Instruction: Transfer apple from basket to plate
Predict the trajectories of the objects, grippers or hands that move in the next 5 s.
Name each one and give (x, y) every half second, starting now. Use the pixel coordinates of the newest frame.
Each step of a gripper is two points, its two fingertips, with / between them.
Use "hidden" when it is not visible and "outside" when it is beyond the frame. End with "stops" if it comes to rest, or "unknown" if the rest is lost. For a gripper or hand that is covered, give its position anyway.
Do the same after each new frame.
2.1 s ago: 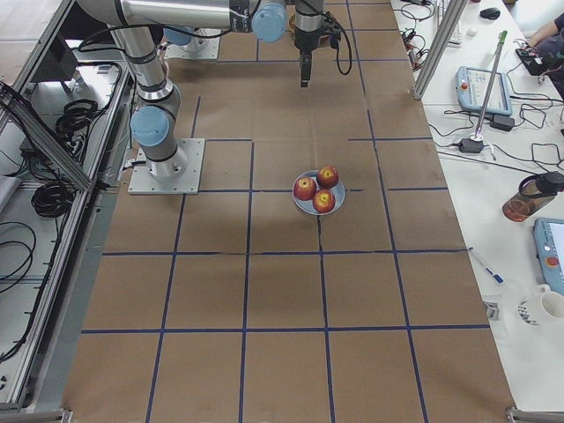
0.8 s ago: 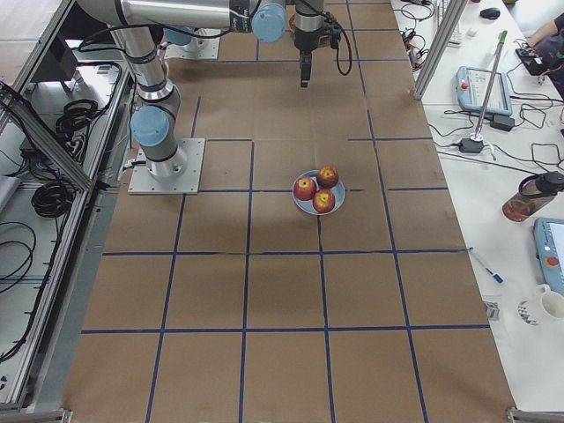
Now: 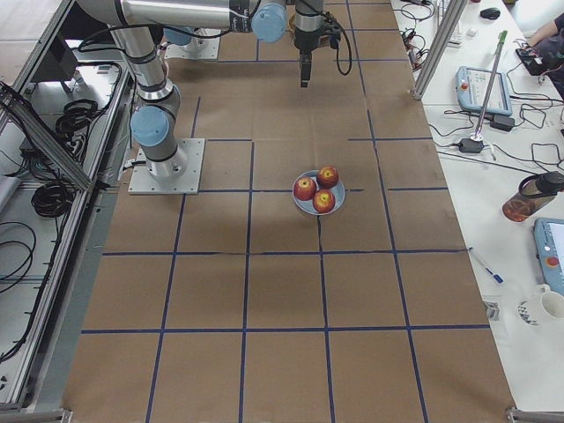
left gripper: (301, 25)/(301, 18) (301, 25)/(301, 18) (301, 25)/(301, 18) (301, 25)/(301, 18) (301, 23)/(301, 16) (301, 22)/(301, 15) (301, 23)/(301, 16) (301, 27)/(301, 20) (301, 31)/(301, 24) (303, 62)/(303, 55) (305, 85)/(305, 78)

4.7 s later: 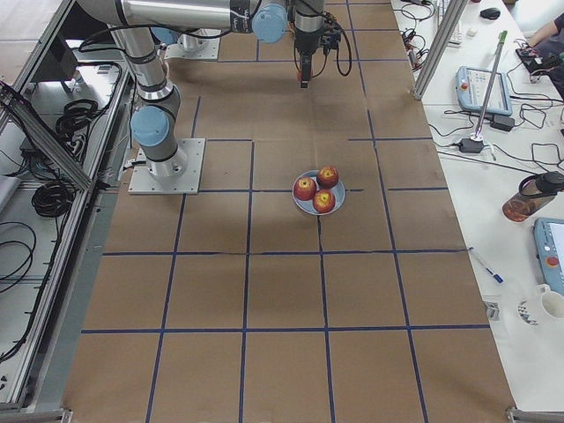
red-yellow apple: (304, 74) (306, 87) stops
right gripper: (304, 87)/(304, 80) (304, 87)/(304, 80) (304, 87)/(304, 80) (304, 87)/(304, 80) (304, 87)/(304, 80) (308, 82)/(308, 75) (311, 80)/(311, 73) (313, 78)/(313, 72) (314, 78)/(314, 72) (311, 88)/(311, 80) (308, 97)/(308, 87)
left gripper: (304, 78)/(304, 71) (306, 92)/(306, 84) (306, 94)/(306, 85) (306, 89)/(306, 80) (306, 61)/(306, 52) (306, 34)/(306, 27) outside outside outside outside outside

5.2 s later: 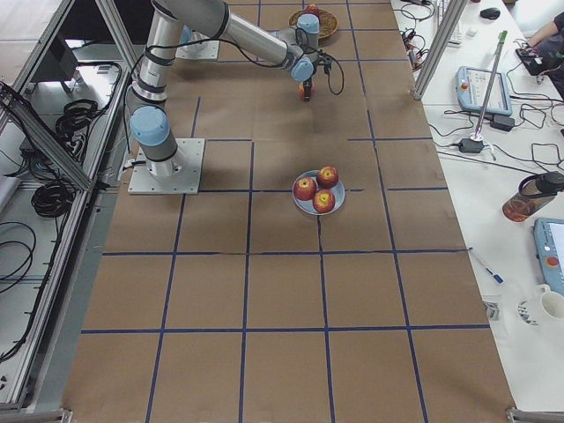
red-yellow apple: (307, 90) (312, 96) (317, 103) (321, 117) (321, 148) (322, 168) (321, 172) (320, 177) stops
right gripper: (307, 100)/(307, 90) (314, 105)/(313, 96) (321, 111)/(319, 101) (326, 125)/(324, 115) (327, 156)/(325, 145) (329, 177)/(327, 164) (328, 181)/(326, 168) (327, 186)/(325, 173) (324, 164)/(322, 152) (319, 133)/(319, 123) (315, 103)/(315, 94)

